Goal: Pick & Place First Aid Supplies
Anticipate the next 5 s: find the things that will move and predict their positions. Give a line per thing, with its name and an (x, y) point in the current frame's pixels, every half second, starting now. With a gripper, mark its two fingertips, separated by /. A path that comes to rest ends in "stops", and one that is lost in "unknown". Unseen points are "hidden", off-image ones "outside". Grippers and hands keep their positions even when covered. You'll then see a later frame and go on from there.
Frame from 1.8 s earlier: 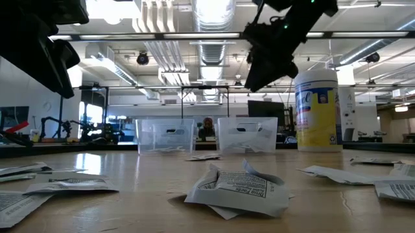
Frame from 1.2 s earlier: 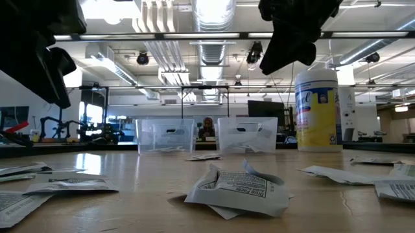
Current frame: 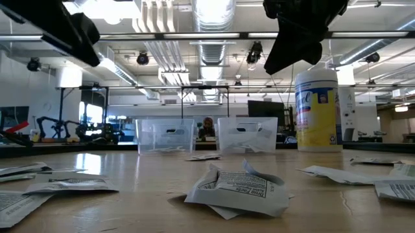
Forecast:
white wrapped bandage strip: (61, 171) (61, 171) (61, 171) (61, 171) (61, 171) (61, 171) (60, 170) (67, 151) (77, 126) (107, 92) (153, 66)
robot's left gripper: (96, 62)/(81, 46) (11, 120)/outside (72, 122)/(48, 125) (82, 129)/(88, 126) (80, 157)/(85, 159) (74, 162)/(77, 167) (74, 165)/(74, 168) (76, 163)/(76, 165) (102, 136)/(102, 136) (139, 71)/(140, 71) (156, 56)/(156, 56)
robot's right gripper: (267, 70)/(268, 73) (267, 71)/(269, 74) (267, 71)/(269, 74) (268, 72)/(269, 75) (268, 73)/(270, 75) (268, 72)/(270, 75) (268, 73)/(270, 76) (268, 73)/(270, 76) (269, 74)/(270, 77) (275, 84)/(277, 87) (275, 84)/(277, 87)

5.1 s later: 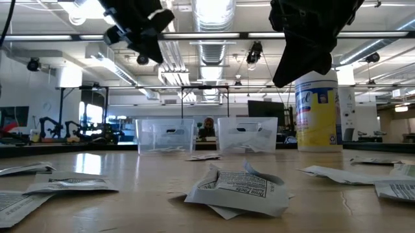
white wrapped bandage strip: (158, 67) (163, 95) (165, 115) (169, 123) (168, 140) (167, 150) stops
robot's left gripper: (160, 61)/(161, 61) (162, 87)/(163, 87) (169, 110)/(169, 110) (169, 112)/(170, 112) (167, 111)/(173, 113) (166, 90)/(172, 91) (160, 78)/(163, 77) (142, 65)/(143, 61) (116, 83)/(117, 79) stops
robot's right gripper: (275, 83)/(277, 86) (277, 78)/(278, 81) (275, 77)/(277, 80) (276, 77)/(277, 80) (276, 77)/(277, 80) (285, 73)/(285, 75) (303, 63)/(303, 68) (323, 60)/(322, 65) (373, 81)/(372, 83) (410, 107)/(410, 108) outside

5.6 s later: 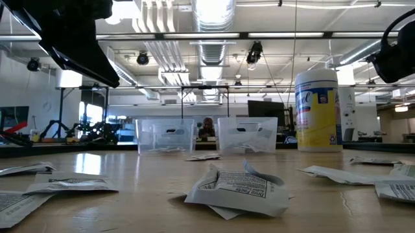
robot's left gripper: (117, 82)/(118, 79) (116, 84)/(117, 81) (116, 84)/(117, 81) (116, 84)/(117, 81) (116, 84)/(117, 81) (116, 84)/(117, 81) (116, 85)/(117, 81) (115, 85)/(116, 82) (117, 85)/(118, 81) (120, 86)/(122, 82) (137, 74)/(143, 64)
robot's right gripper: outside outside outside outside outside outside outside outside (407, 120)/(407, 120) (350, 68)/(350, 68) (308, 54)/(308, 54)

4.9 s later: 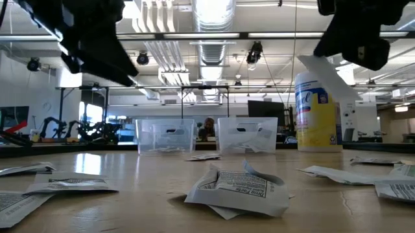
white wrapped bandage strip: (329, 78) (268, 55) (234, 50) (216, 43) (211, 41) (211, 45) (209, 46) (186, 58) (169, 70) (164, 86) (164, 108)
robot's left gripper: (131, 81)/(136, 72) (162, 44)/(164, 29) (186, 51)/(188, 32) (198, 42)/(200, 18) (200, 46)/(206, 24) (203, 36)/(203, 33) (203, 34)/(203, 34) (181, 44)/(181, 44) (164, 52)/(164, 52) (161, 79)/(161, 79) (164, 99)/(164, 99)
robot's right gripper: (316, 57)/(316, 57) (262, 29)/(262, 29) (237, 27)/(237, 27) (224, 18)/(224, 18) (216, 12)/(216, 12) (216, 12)/(216, 13) (217, 13)/(218, 17) outside/(237, 13) outside outside outside

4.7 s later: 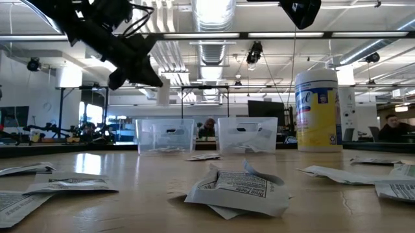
white wrapped bandage strip: (163, 93) (164, 114) (163, 138) (163, 148) stops
robot's left gripper: (161, 84)/(161, 84) (162, 107)/(162, 107) (161, 117)/(162, 116) (161, 108)/(168, 105) (161, 87)/(166, 83) (158, 77)/(160, 70) (140, 62)/(138, 53) (136, 57)/(132, 48) (136, 58)/(133, 48) (136, 58)/(133, 48) (132, 69)/(129, 60)
robot's right gripper: outside outside outside/(247, 0) outside/(247, 1) outside/(251, 1) (268, 13)/(268, 20) (330, 27)/(327, 32) (414, 78)/(405, 80) outside outside/(393, 119) outside/(391, 141)

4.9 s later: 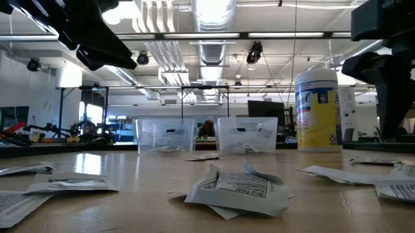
square printed wipe packet: (375, 161) (375, 161) (375, 161) (375, 161) (372, 161) (367, 159) (362, 153) (350, 137) (338, 122) (312, 104) (265, 82)
robot's left gripper: (134, 64)/(131, 56) (130, 74)/(128, 65) (134, 68)/(131, 59) stops
robot's right gripper: outside/(388, 134) outside/(397, 150) (408, 166)/(385, 156) (397, 169)/(383, 161) (389, 172)/(380, 167) (382, 170)/(380, 169) (376, 155)/(376, 155) (365, 130)/(365, 130) (347, 111)/(347, 111) (313, 77)/(313, 77) (269, 66)/(269, 66)

